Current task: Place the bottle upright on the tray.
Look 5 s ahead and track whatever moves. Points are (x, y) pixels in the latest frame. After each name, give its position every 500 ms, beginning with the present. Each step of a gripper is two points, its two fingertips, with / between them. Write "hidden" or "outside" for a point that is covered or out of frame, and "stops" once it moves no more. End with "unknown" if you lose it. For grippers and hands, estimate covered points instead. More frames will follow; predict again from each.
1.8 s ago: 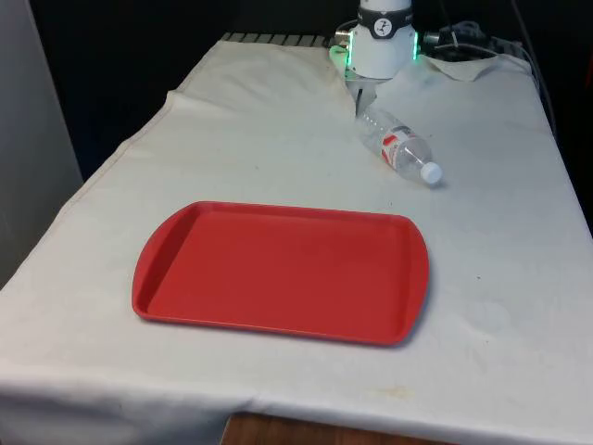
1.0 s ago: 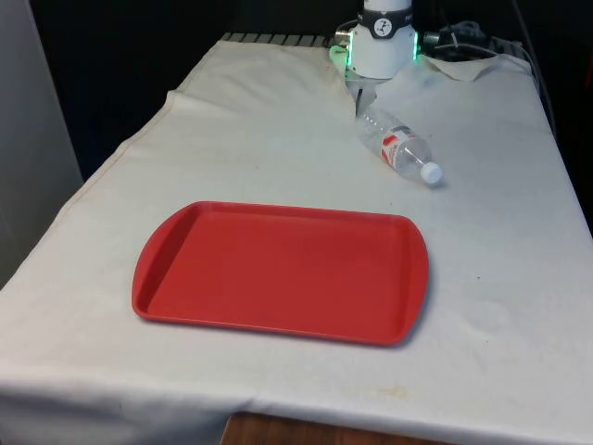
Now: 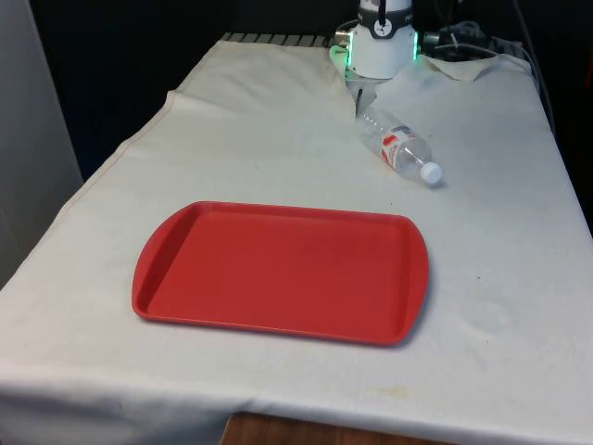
black two-finger gripper: (382, 26)/(450, 28) (389, 36)/(456, 35) (397, 48)/(461, 44) (403, 63)/(465, 57) (409, 77)/(469, 70) (414, 91)/(472, 83) (417, 92)/(475, 85) (419, 94)/(476, 86) (419, 99)/(475, 90) (414, 106)/(469, 97) (406, 117)/(461, 109)

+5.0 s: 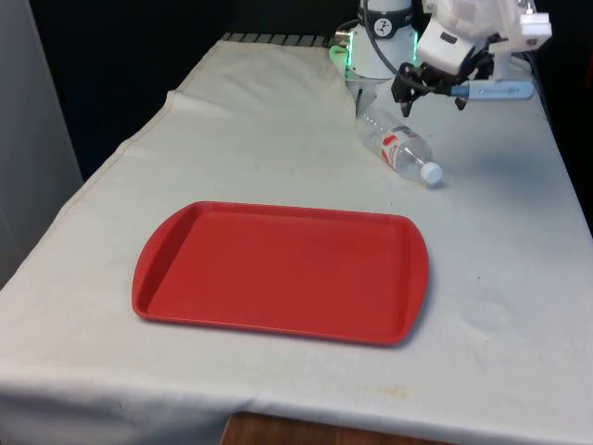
clear plastic bottle with white cap: (397, 146) (397, 146) (397, 146) (397, 146) (397, 146) (397, 146) (397, 146) (397, 146) (402, 141) (406, 137) (407, 113)
black two-finger gripper: (406, 117)/(461, 109) (397, 125)/(449, 119) (392, 134)/(443, 127) (386, 144)/(436, 136) (384, 156)/(431, 146) (382, 155)/(429, 146) (383, 154)/(429, 145) (382, 154)/(428, 145) (389, 152)/(422, 145) (397, 150)/(416, 146) (399, 128)/(419, 123)

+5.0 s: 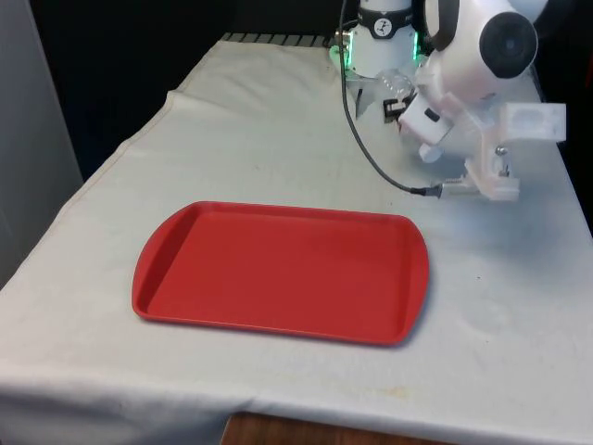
clear plastic bottle with white cap: (407, 113) (408, 89) (409, 87) (411, 92) (411, 94) (410, 95) (413, 99) (416, 104) (420, 111) (423, 115) (424, 119)
black two-finger gripper: (399, 128)/(419, 123) (400, 104)/(422, 100) (402, 102)/(424, 99) (404, 105)/(426, 101) (403, 104)/(426, 101) (403, 103)/(427, 101) (405, 108)/(429, 106) (408, 114)/(432, 112) (410, 121)/(434, 119) (412, 127)/(436, 125) (413, 130)/(438, 129)

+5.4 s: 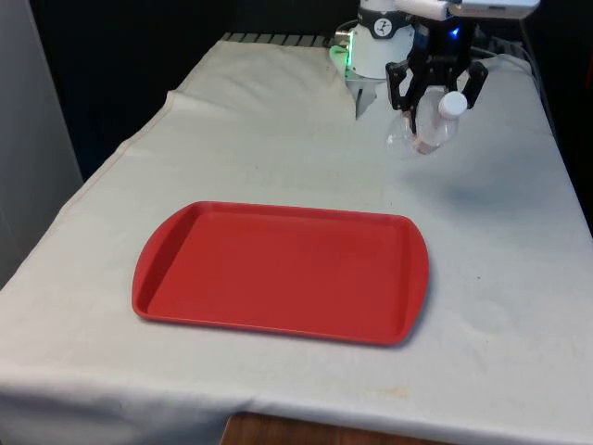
clear plastic bottle with white cap: (425, 122) (417, 116) (403, 109) (386, 105) (371, 103) (360, 104) (356, 106) (352, 106) (347, 106) stops
black two-finger gripper: (414, 133)/(439, 133) (406, 127)/(433, 127) (391, 119)/(419, 121) (374, 113)/(402, 115) (359, 109)/(387, 112) (348, 108)/(376, 111) (342, 109)/(371, 112) (338, 110)/(368, 113) (333, 108)/(363, 111) (329, 102)/(359, 104) (328, 106)/(358, 109)

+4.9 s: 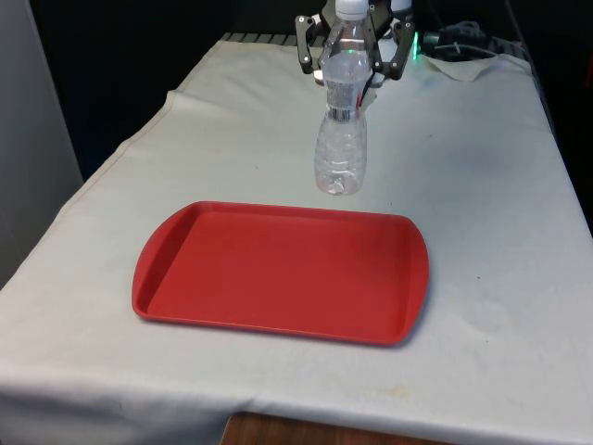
clear plastic bottle with white cap: (344, 103) (343, 112) (340, 114) (332, 120) (317, 137) (303, 154) (298, 166) (296, 175) (294, 182) (289, 196) (284, 210)
black two-finger gripper: (328, 104)/(359, 107) (327, 114)/(357, 117) (325, 116)/(355, 118) (315, 121)/(346, 124) (300, 136)/(330, 140) (285, 153)/(315, 157) (280, 163)/(309, 168) (279, 172)/(307, 177) (276, 179)/(305, 183) (270, 192)/(299, 196) (265, 205)/(294, 210)

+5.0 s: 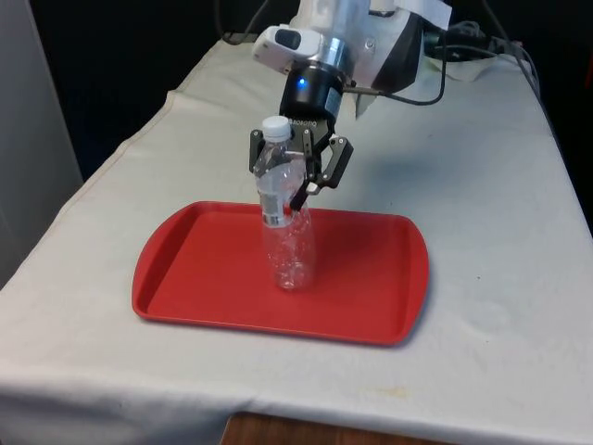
black two-finger gripper: (265, 205)/(294, 210) (261, 209)/(291, 213) (259, 210)/(289, 214) (258, 212)/(288, 216) (258, 213)/(288, 218) (256, 211)/(293, 217) (248, 203)/(313, 215) (250, 203)/(314, 215) (251, 204)/(316, 215) (256, 193)/(322, 205) (258, 181)/(324, 193)

